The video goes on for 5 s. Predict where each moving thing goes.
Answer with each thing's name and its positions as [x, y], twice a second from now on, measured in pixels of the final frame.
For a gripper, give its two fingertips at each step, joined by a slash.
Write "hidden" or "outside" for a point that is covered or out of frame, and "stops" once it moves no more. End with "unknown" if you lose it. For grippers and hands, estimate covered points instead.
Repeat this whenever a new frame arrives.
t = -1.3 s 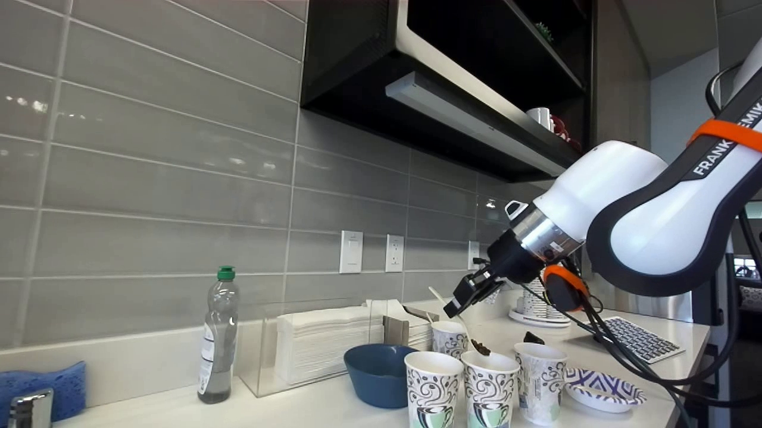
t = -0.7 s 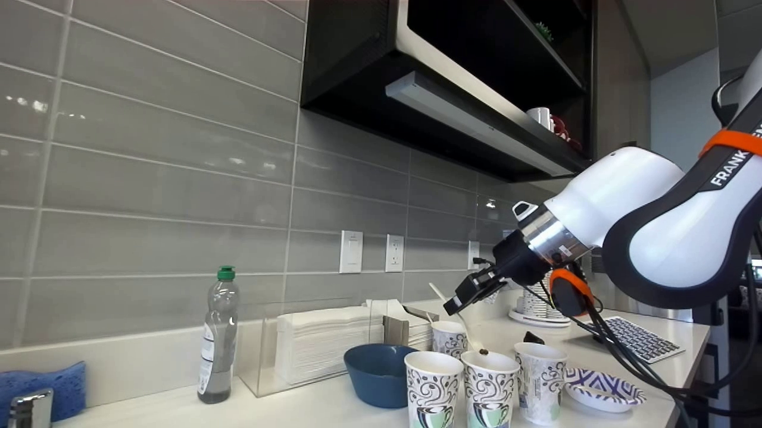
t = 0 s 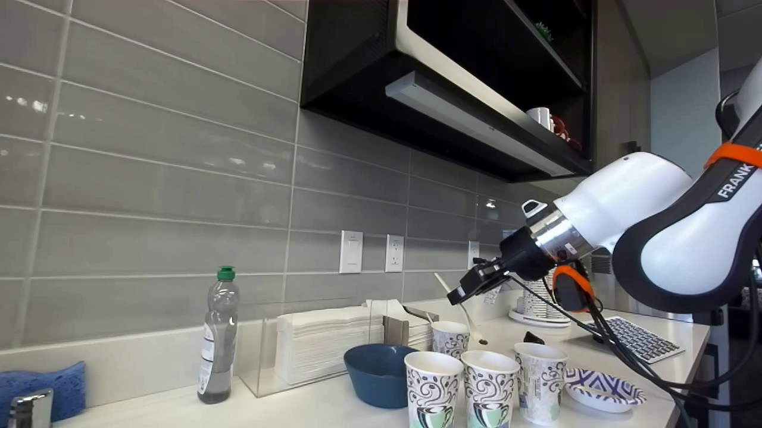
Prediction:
white plastic spoon: [461, 313] [462, 302] [469, 306] [470, 302] [471, 302] [483, 303] [514, 340] [527, 365] [527, 420] hidden hidden
gripper: [453, 300]/[450, 301] [455, 291]/[452, 291] [461, 295]/[458, 294] [464, 293]/[462, 292] [460, 292]/[457, 292] [468, 290]/[465, 292] [497, 333]/[496, 337] [501, 338]/[500, 343] outside outside outside

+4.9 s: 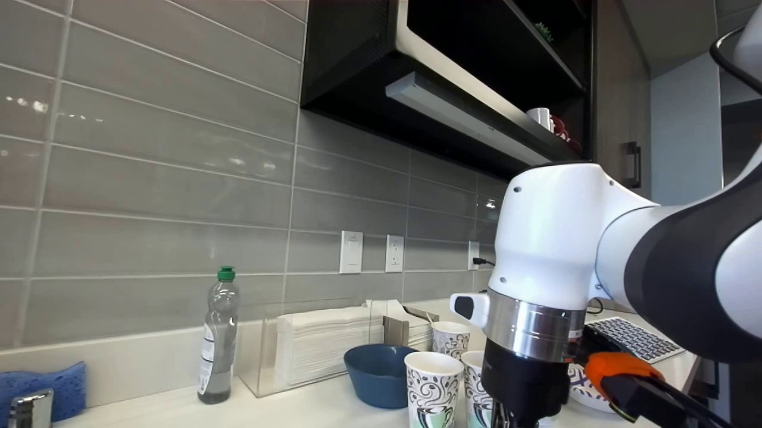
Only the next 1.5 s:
gripper: outside outside [483, 422]/outside [524, 326]/[513, 361]

